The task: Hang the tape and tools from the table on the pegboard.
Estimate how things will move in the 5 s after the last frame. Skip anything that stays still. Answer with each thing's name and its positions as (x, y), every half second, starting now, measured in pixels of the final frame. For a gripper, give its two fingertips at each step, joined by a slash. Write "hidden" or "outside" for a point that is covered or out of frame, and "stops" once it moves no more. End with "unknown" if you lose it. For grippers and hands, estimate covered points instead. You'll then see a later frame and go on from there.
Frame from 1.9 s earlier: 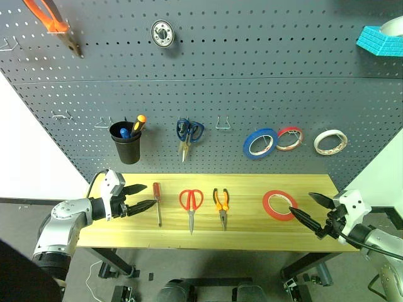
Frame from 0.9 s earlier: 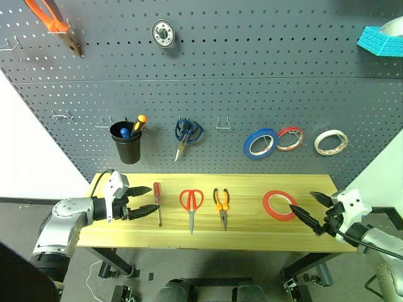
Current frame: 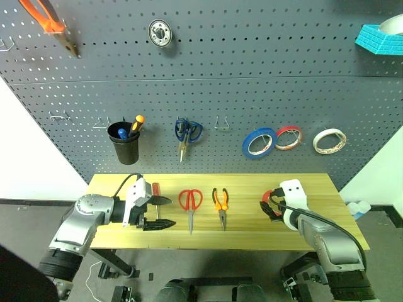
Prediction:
red tape roll: (280, 205) (281, 200) (283, 194) (283, 192) (283, 190) (282, 189) (279, 188) (279, 188) (296, 190) (309, 182) (317, 151)
orange and black pliers: (222, 207) (221, 202) (222, 196) (222, 193) (222, 192) (222, 191) (222, 191) (224, 193) (222, 200) (218, 202) (217, 202)
red-handled scissors: (191, 207) (190, 202) (190, 195) (190, 193) (189, 192) (189, 190) (189, 190) (191, 193) (191, 200) (188, 202) (187, 203)
left gripper: (173, 201)/(176, 223) (171, 211)/(175, 236) (169, 218)/(175, 247) (167, 219)/(174, 248) (170, 214)/(177, 243) (175, 208)/(182, 239) (177, 202)/(185, 232) (180, 190)/(188, 218) (185, 174)/(192, 200) (190, 167)/(196, 192) (191, 155)/(198, 180)
right gripper: (260, 202)/(281, 191) (258, 200)/(278, 190) (249, 196)/(270, 187) (255, 192)/(275, 185) (258, 192)/(277, 186) (258, 193)/(277, 187) (262, 192)/(274, 189) (266, 192)/(273, 190) (282, 196)/(289, 193) (293, 193)/(301, 189) (297, 164)/(307, 161)

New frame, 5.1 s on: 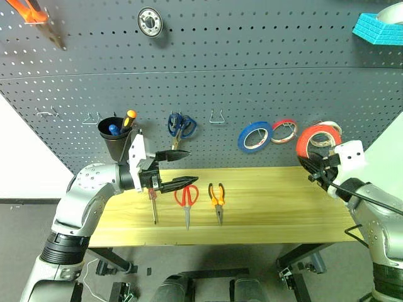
red tape roll: (319, 144) (310, 134) (299, 136) (293, 136) (290, 137) (286, 137) (294, 139) (297, 138) (301, 130) (300, 123) (307, 118)
orange and black pliers: (217, 202) (217, 202) (217, 202) (217, 202) (217, 202) (217, 202) (221, 203) (222, 201) (222, 195) (219, 191) (219, 186)
red-handled scissors: (187, 203) (187, 203) (187, 203) (187, 203) (187, 203) (187, 203) (190, 203) (191, 201) (191, 195) (188, 191) (187, 186)
left gripper: (191, 153)/(198, 177) (190, 152)/(198, 178) (186, 155)/(196, 180) (184, 155)/(193, 180) (181, 157)/(191, 183) (177, 162)/(187, 186) (164, 189)/(174, 211) (159, 193)/(172, 212) (165, 200)/(178, 219) (169, 206)/(183, 227) (170, 211)/(186, 233)
right gripper: (298, 157)/(308, 154) (289, 144)/(298, 143) (280, 146)/(289, 144) (276, 146)/(284, 144) (271, 152)/(287, 148) (267, 163)/(292, 155) (250, 193)/(273, 181) (230, 182)/(252, 173) (216, 192)/(238, 183) (207, 195)/(230, 186) (203, 190)/(227, 183)

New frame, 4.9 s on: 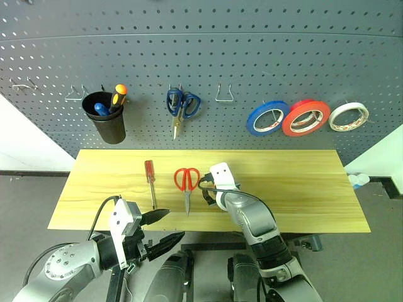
red tape roll: (306, 119) (312, 113) (313, 111) (314, 111) (314, 109) (313, 107) (312, 106) (313, 106) (313, 106) (308, 110) (301, 117)
orange and black pliers: (219, 187) (220, 183) (220, 182) (220, 182) (220, 181) (219, 180) (216, 181) (216, 182) (224, 185) (231, 185) (237, 182)
red-handled scissors: (187, 187) (186, 183) (186, 182) (186, 181) (185, 180) (184, 179) (183, 179) (183, 179) (183, 179) (183, 182) (184, 187)
left gripper: (170, 211)/(185, 232) (172, 213)/(187, 237) (173, 214)/(189, 238) (174, 214)/(190, 238) (175, 218)/(192, 242) (176, 221)/(193, 244) (177, 220)/(195, 244) (178, 220)/(197, 244) (179, 213)/(198, 236) (180, 202)/(197, 225) (180, 190)/(196, 211)
right gripper: (203, 191)/(227, 184) (206, 185)/(230, 181) (209, 185)/(231, 181) (212, 185)/(232, 182) (209, 181)/(230, 179) (206, 180)/(227, 178) (209, 183)/(222, 181) (211, 184)/(220, 182) (220, 189)/(228, 186) (226, 189)/(236, 186) (232, 186)/(242, 182)

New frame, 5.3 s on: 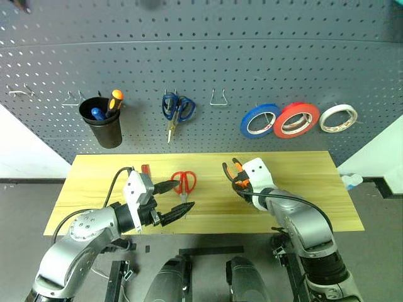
red tape roll: (297, 121) (291, 128) (286, 132) (284, 134) (284, 134) (286, 133) (293, 130) (300, 127) stops
orange and black pliers: (241, 180) (238, 152) (235, 120) (227, 94) (215, 78) (210, 69) (216, 66) (222, 64) (223, 76) (225, 92) (226, 97)
red-handled scissors: (184, 190) (184, 195) (184, 199) (184, 201) (184, 201) (185, 200) (187, 196) (188, 192) stops
left gripper: (179, 182)/(195, 203) (179, 169)/(195, 189) (177, 157)/(194, 175) (171, 148)/(189, 165) (163, 145)/(184, 160) (161, 143)/(183, 159) (160, 142)/(182, 159) (159, 142)/(181, 159) (161, 143)/(183, 160) (161, 143)/(183, 160) (163, 141)/(184, 158)
right gripper: (235, 184)/(246, 180) (231, 158)/(245, 153) (227, 127)/(243, 122) (218, 102)/(236, 97) (206, 85)/(224, 81) (200, 76)/(218, 72) (206, 73)/(224, 69) (212, 70)/(230, 66) (208, 70)/(233, 64) (203, 69)/(236, 61) (212, 71)/(243, 64)

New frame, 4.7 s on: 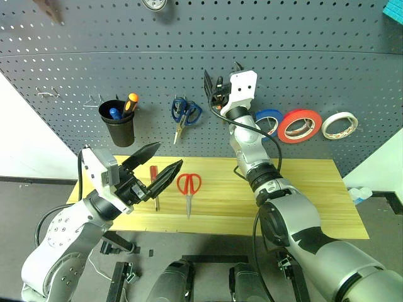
red tape roll: (300, 127) (300, 127) (293, 131) (292, 132) (291, 134) (287, 135) (284, 135) (283, 135) stops
orange and black pliers: (225, 98) (226, 96) (220, 103) (220, 104) (220, 107) (217, 109) (215, 110) stops
red-handled scissors: (188, 192) (188, 192) (186, 196) (186, 197) (186, 199) (185, 200) stops
left gripper: (161, 143)/(183, 160) (164, 140)/(186, 157) (169, 137)/(188, 154) (178, 153)/(196, 169) (177, 167)/(194, 177) (175, 186)/(196, 191) (170, 197)/(192, 200) (167, 206)/(188, 208) (168, 211)/(188, 213) (169, 210)/(188, 212) (173, 209)/(190, 210)
right gripper: (205, 69)/(236, 61) (217, 73)/(248, 65) (236, 102)/(268, 92) (219, 134)/(241, 117) (214, 167)/(232, 144) (214, 176)/(230, 152) (214, 180)/(230, 156) (214, 184)/(231, 160) (220, 195)/(236, 171) (227, 205)/(241, 178) (228, 206)/(242, 179)

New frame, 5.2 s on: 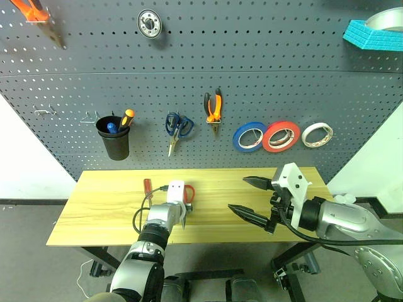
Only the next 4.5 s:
red-handled scissors: (183, 202) (183, 203) (181, 203) (182, 201) (187, 196) (192, 192) (202, 173) (198, 152) (182, 141) (174, 141)
left gripper: (175, 208)/(191, 209) (176, 209)/(190, 211) (178, 210)/(185, 211) (179, 209)/(183, 210) (182, 204)/(186, 206) (185, 200)/(188, 202) (193, 181)/(197, 183) (188, 156)/(193, 159) (174, 145)/(179, 147) (166, 145)/(172, 148)
right gripper: (228, 205)/(242, 179) (228, 203)/(243, 176) (228, 201)/(242, 174) (228, 199)/(242, 171) (229, 195)/(244, 167) (231, 191)/(246, 164) (233, 187)/(248, 160) (235, 185)/(250, 158) stops

